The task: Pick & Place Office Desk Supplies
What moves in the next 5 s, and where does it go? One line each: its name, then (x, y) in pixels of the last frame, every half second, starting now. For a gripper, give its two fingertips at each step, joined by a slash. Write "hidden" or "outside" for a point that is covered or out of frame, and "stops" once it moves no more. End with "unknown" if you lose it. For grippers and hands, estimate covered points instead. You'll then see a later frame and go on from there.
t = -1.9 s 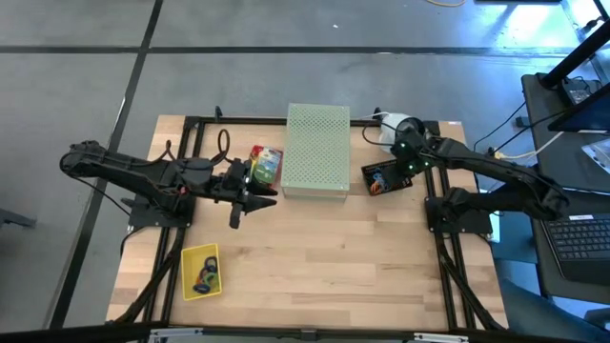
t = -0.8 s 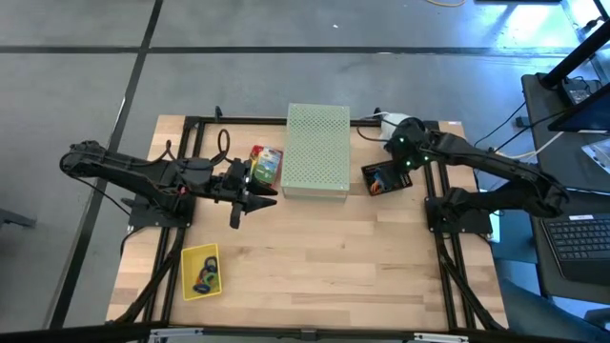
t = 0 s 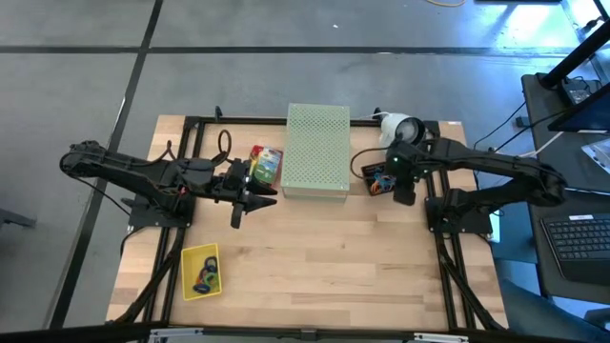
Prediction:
black basket with rubber bands: (387, 177) (387, 177) (387, 177) (387, 177) (387, 177) (387, 177) (390, 176) (393, 175) (395, 173) (396, 170) (374, 150)
robot's right gripper: (395, 186)/(396, 178) (388, 193)/(387, 185) (384, 197)/(384, 188) (387, 197)/(386, 189) (389, 199)/(388, 192) (386, 197)/(386, 194) (387, 194)/(387, 194) (390, 191)/(390, 191) (388, 185)/(388, 185) (385, 182)/(385, 182) (363, 160)/(363, 160)

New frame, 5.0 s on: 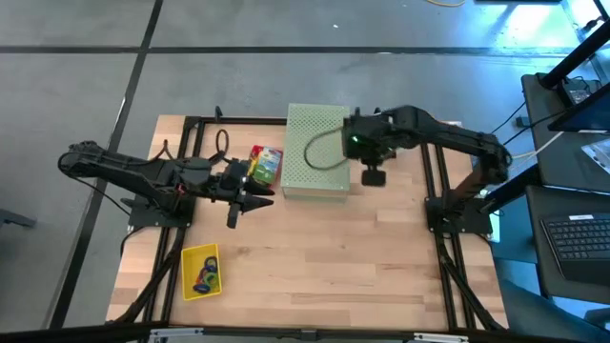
black basket with rubber bands: (374, 150) (350, 129) (338, 119) (333, 115) (330, 114) (330, 113) (327, 114) (326, 115) stops
robot's left gripper: (275, 194)/(274, 202) (263, 182)/(262, 190) stops
robot's right gripper: (363, 160)/(363, 160) (342, 139)/(342, 139) (332, 132)/(332, 132) (326, 123)/(326, 123) (324, 125)/(324, 125) (326, 124)/(326, 124) (324, 127)/(324, 127) (323, 129)/(323, 129) (322, 132)/(322, 130) (319, 136)/(319, 128) (319, 131)/(321, 122)

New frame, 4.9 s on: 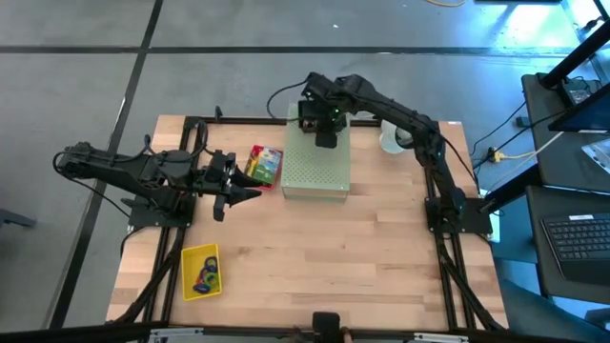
robot's right gripper: (320, 130)/(321, 121) (319, 133)/(321, 125) (317, 120)/(320, 114) (314, 125)/(316, 119) (317, 141)/(317, 135) (311, 152)/(311, 146) stops

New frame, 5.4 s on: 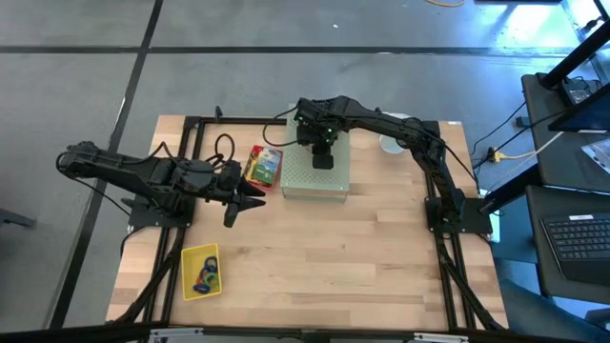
robot's right gripper: (315, 153)/(315, 148) (315, 152)/(315, 146) (313, 154)/(313, 149) (313, 158)/(314, 152) (314, 153)/(314, 152) (316, 157)/(316, 157) (317, 158)/(317, 158) (308, 146)/(308, 146) (313, 124)/(313, 124) (322, 110)/(322, 110) (321, 114)/(322, 114)

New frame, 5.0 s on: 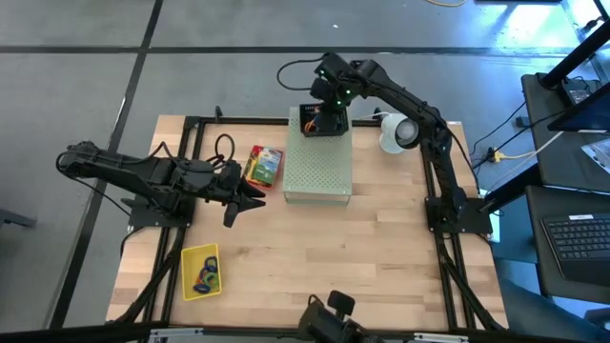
red basket with colorful packets: (264, 167) (264, 167) (264, 167) (264, 167) (264, 167) (264, 167) (263, 168) (262, 170) (260, 173) (253, 178) (250, 179)
robot's left gripper: (265, 196)/(266, 203) (264, 197)/(265, 204) (258, 199)/(259, 207) (258, 191)/(258, 202) (257, 184)/(258, 197) (261, 182)/(261, 195) (263, 188)/(263, 198) (261, 192)/(262, 201) (261, 197)/(261, 198) stops
robot's right gripper: (321, 114)/(322, 114) (319, 120)/(324, 112) (331, 117)/(334, 109) (375, 116)/(377, 109) (380, 131)/(382, 124) (380, 139)/(381, 132) (380, 142)/(381, 134) (380, 144)/(380, 136) stops

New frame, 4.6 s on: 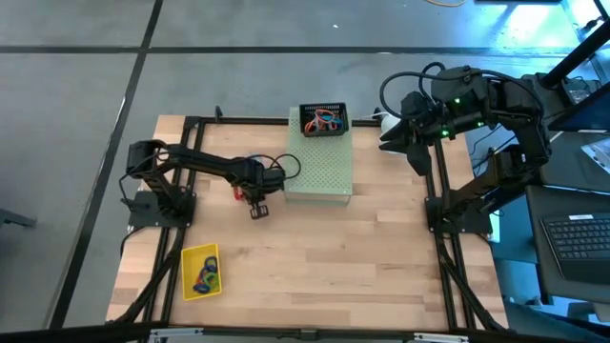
red basket with colorful packets: (252, 179) (249, 180) (247, 180) (248, 176) (251, 169) (255, 169) (272, 171) (291, 173) (304, 176) (310, 171) (310, 167)
robot's left gripper: (257, 199)/(257, 199) (256, 196)/(256, 196) (251, 199)/(251, 199) (254, 192)/(254, 192) (259, 187)/(259, 187) (262, 193)/(262, 193) (267, 199)/(267, 199) (276, 197)/(276, 197) (287, 195)/(287, 195) (291, 186)/(291, 186) (291, 181)/(290, 182)
robot's right gripper: (380, 147)/(380, 140) (380, 148)/(380, 140) (380, 150)/(380, 142) (380, 150)/(380, 142) (380, 150)/(380, 142) (380, 150)/(380, 142) (380, 149)/(380, 142) (375, 150)/(377, 143) (359, 161)/(361, 154) (357, 161)/(358, 155) (355, 166)/(356, 160)

